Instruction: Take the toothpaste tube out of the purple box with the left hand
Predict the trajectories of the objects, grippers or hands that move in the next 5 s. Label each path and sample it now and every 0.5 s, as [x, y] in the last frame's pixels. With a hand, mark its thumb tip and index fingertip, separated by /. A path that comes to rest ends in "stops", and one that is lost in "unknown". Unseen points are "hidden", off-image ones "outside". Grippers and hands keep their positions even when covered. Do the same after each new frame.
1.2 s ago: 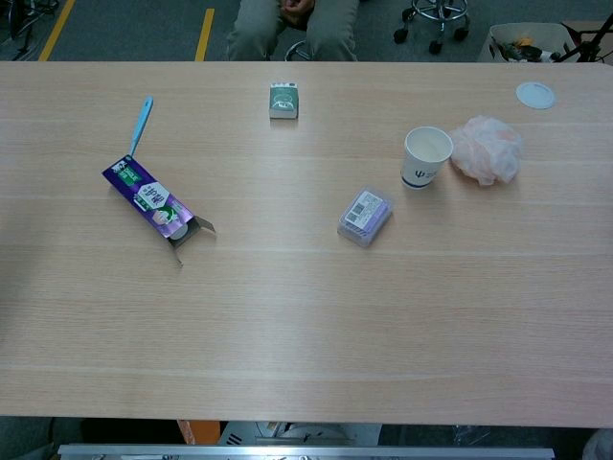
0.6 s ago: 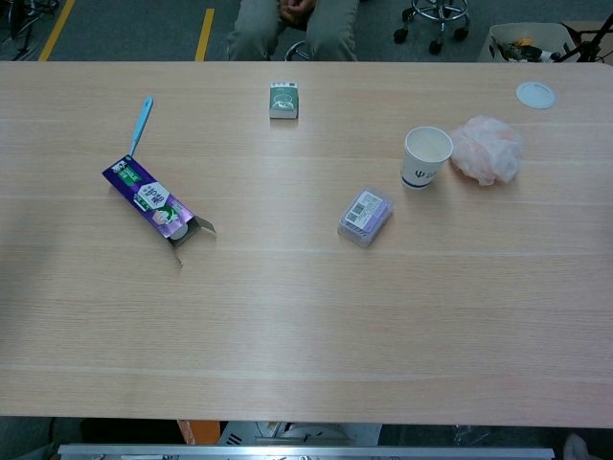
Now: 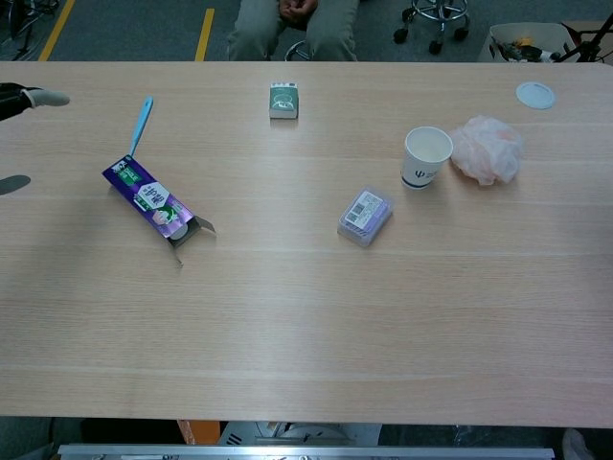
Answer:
purple toothpaste box: [150, 198] [150, 198] [150, 198] [150, 199] [152, 196] [155, 181] [158, 160] [166, 144] [159, 154] [146, 184] [135, 218]
purple toothpaste tube with white cap: [153, 204] [153, 204] [153, 204] [153, 204] [155, 200] [160, 188] [167, 172] [254, 214] [293, 232] stops
left robot hand: [28, 179]/[68, 100] [95, 203]/[154, 151] [109, 211]/[172, 173] [113, 207]/[170, 175] [124, 205]/[169, 177] [125, 185]/[163, 159] [123, 159]/[161, 137] [130, 144]/[165, 120] [125, 162]/[159, 128] [111, 191]/[147, 143] [96, 215]/[133, 155]

